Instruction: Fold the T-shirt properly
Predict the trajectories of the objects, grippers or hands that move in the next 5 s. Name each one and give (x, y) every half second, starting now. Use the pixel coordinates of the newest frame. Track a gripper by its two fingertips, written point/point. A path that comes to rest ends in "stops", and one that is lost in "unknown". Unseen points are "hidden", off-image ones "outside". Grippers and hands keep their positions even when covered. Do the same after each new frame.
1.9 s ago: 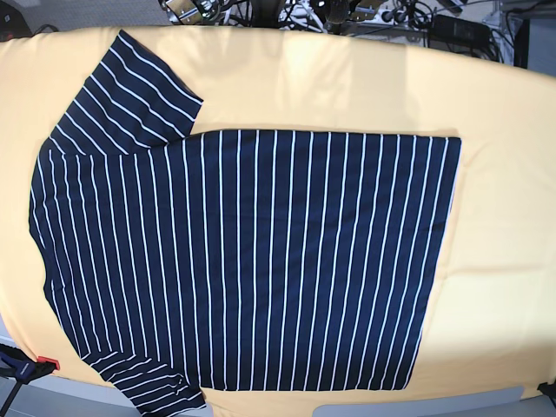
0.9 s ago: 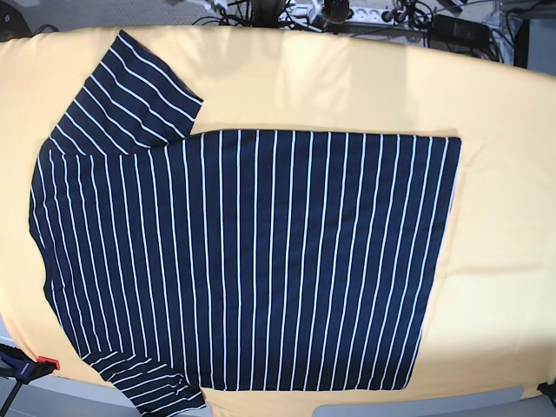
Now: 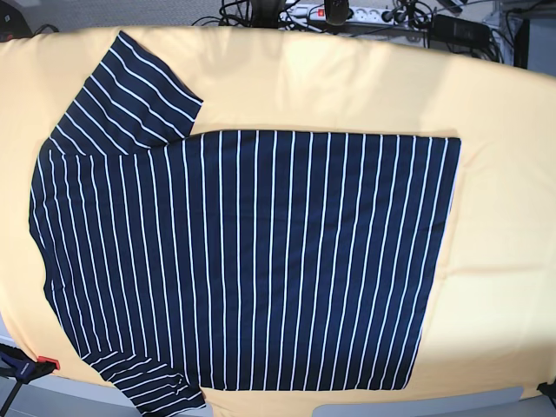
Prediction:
navy striped T-shirt: (236, 243) (236, 243) (236, 243) (236, 243) (236, 243) (236, 244) (235, 244) (235, 245) (235, 246) (235, 242) (236, 221)
robot's left gripper: outside outside (431, 36)/(431, 36) (446, 114)/(445, 114) (459, 148)/(446, 117) (440, 178)/(433, 148) (435, 169)/(434, 167) (435, 170)/(434, 167) (436, 170)/(435, 167) (436, 159)/(436, 157) (444, 105)/(444, 102)
robot's right gripper: outside outside (92, 31)/(91, 32) (99, 75)/(97, 76) (102, 83)/(101, 84) (108, 80)/(107, 81) (151, 52)/(125, 75) (150, 51)/(126, 74) (118, 75)/(116, 77) (116, 71)/(114, 73) (102, 13)/(100, 14)

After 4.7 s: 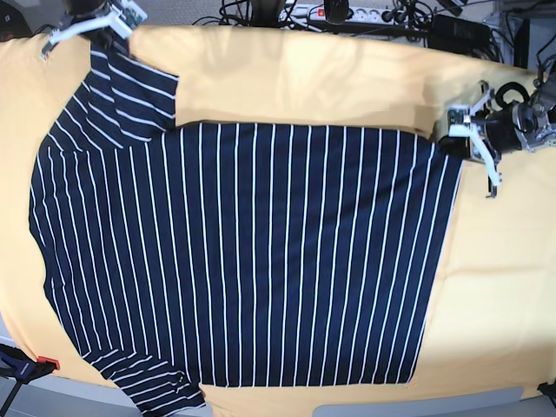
navy striped T-shirt: (235, 238) (236, 209) (235, 200) (235, 200) (234, 205) (233, 211) (233, 228) (233, 241) (233, 249) stops
robot's left gripper: (440, 147)/(440, 144) (446, 88)/(447, 85) (446, 74)/(447, 72) (443, 77)/(444, 75) (438, 93)/(438, 91) (435, 149)/(435, 146) (429, 181)/(429, 178) (436, 208)/(435, 205) (446, 222)/(445, 219) (433, 228)/(432, 225) (434, 231)/(433, 228)
robot's right gripper: (107, 43)/(105, 45) (97, 10)/(96, 11) (70, 14)/(68, 16) (48, 37)/(46, 39) (49, 76)/(47, 77) (70, 138)/(68, 140) (64, 186)/(62, 188) (94, 215)/(92, 217) (87, 247)/(85, 249) (77, 258)/(75, 259) (68, 269)/(66, 270)

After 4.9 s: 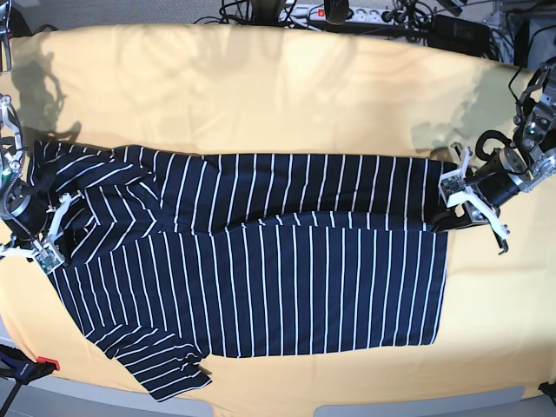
robot's left gripper: (434, 231)/(433, 228) (434, 231)/(433, 228) (464, 283)/(445, 248) (445, 209)/(440, 169) (440, 201)/(435, 161) (439, 201)/(434, 161) (441, 201)/(438, 162) (448, 185)/(449, 148) (440, 191)/(437, 155) (447, 207)/(444, 172) (434, 188)/(434, 185)
robot's right gripper: (71, 266)/(69, 267) (64, 274)/(62, 275) (84, 285)/(56, 306) (113, 191)/(93, 220) (81, 146)/(61, 172) (44, 145)/(26, 170) (45, 167)/(43, 170) (46, 162)/(30, 179) stops

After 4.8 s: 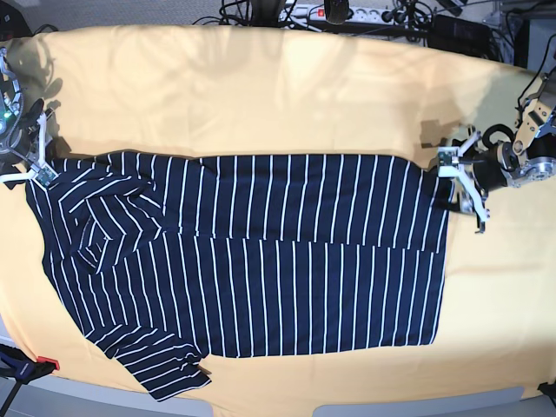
navy striped T-shirt: (233, 255) (234, 251) (235, 247) (241, 232) (240, 217) (237, 205) (236, 193) (235, 184) (235, 174) (236, 166) (238, 161)
robot's left gripper: (430, 198)/(431, 170) (442, 192)/(442, 189) (445, 176)/(445, 173) (460, 159)/(460, 156) (464, 159)/(465, 156) (464, 153)/(465, 150) (472, 142)/(473, 139) (474, 124)/(475, 121) (476, 123)/(477, 120) (472, 102)/(473, 99) (478, 118)/(487, 89)
robot's right gripper: (45, 162)/(29, 179) (34, 171)/(32, 173) (31, 165)/(29, 168) (38, 143)/(36, 146) (29, 116)/(27, 119) (13, 103)/(11, 106) (12, 79)/(10, 82) (14, 68)/(12, 70) (11, 62)/(9, 65) (9, 56)/(8, 59) (8, 51)/outside

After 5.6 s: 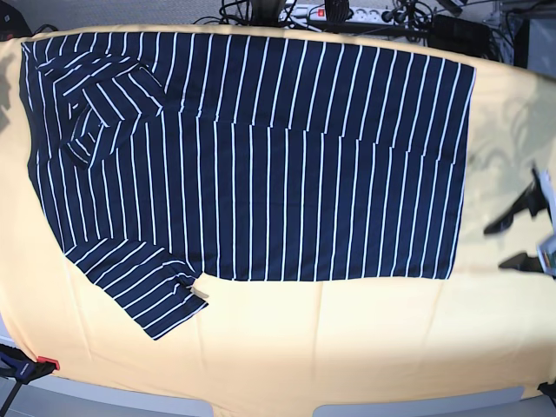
navy striped T-shirt: (238, 161) (238, 161) (238, 161) (238, 161) (238, 161) (238, 161) (239, 161) (239, 161) (240, 161) (240, 162) (240, 173)
robot's left gripper: (500, 259)/(487, 227) (506, 278)/(488, 275) (434, 272)/(417, 271) (421, 270)/(420, 270) (420, 274)/(420, 274) (419, 274)/(418, 274) (420, 274)/(419, 274) (419, 274)/(419, 274) (419, 274)/(419, 274) (419, 274)/(419, 274) (429, 286)/(428, 285)
robot's right gripper: outside outside outside outside (5, 215)/outside (41, 256)/(20, 263) (77, 280)/(60, 276) (75, 263)/(57, 256) (96, 258)/(87, 256) (82, 268)/(79, 268) (79, 272)/(76, 271)

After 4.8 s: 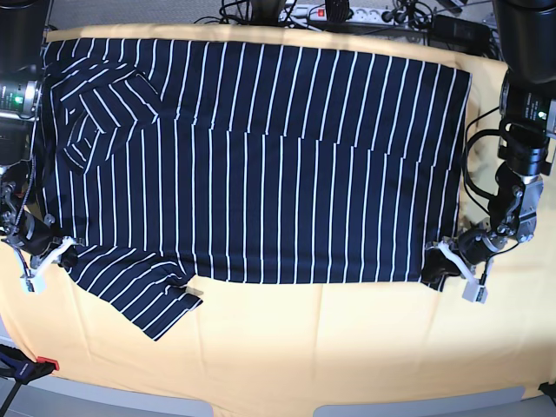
navy striped T-shirt: (240, 168) (241, 181) (240, 188) (237, 192) (236, 190) (238, 182) (238, 184) (237, 180) (235, 170) (232, 159) (231, 155)
robot's left gripper: (425, 278)/(424, 278) (424, 306)/(423, 306) (432, 308)/(431, 307) (428, 310)/(428, 310) (416, 313)/(415, 312) (425, 307)/(424, 307) (442, 302)/(441, 302) (440, 297)/(439, 297) (444, 268)/(444, 267) (445, 226)/(444, 226) (446, 218)/(446, 218)
robot's right gripper: (75, 270)/(72, 270) (78, 284)/(74, 283) (84, 288)/(81, 288) (68, 289)/(65, 290) (69, 282)/(66, 282) (70, 257)/(67, 258) (65, 257)/(62, 258) (68, 264)/(65, 264) (66, 257)/(63, 258) (65, 238)/(63, 239) (62, 229)/(59, 230)

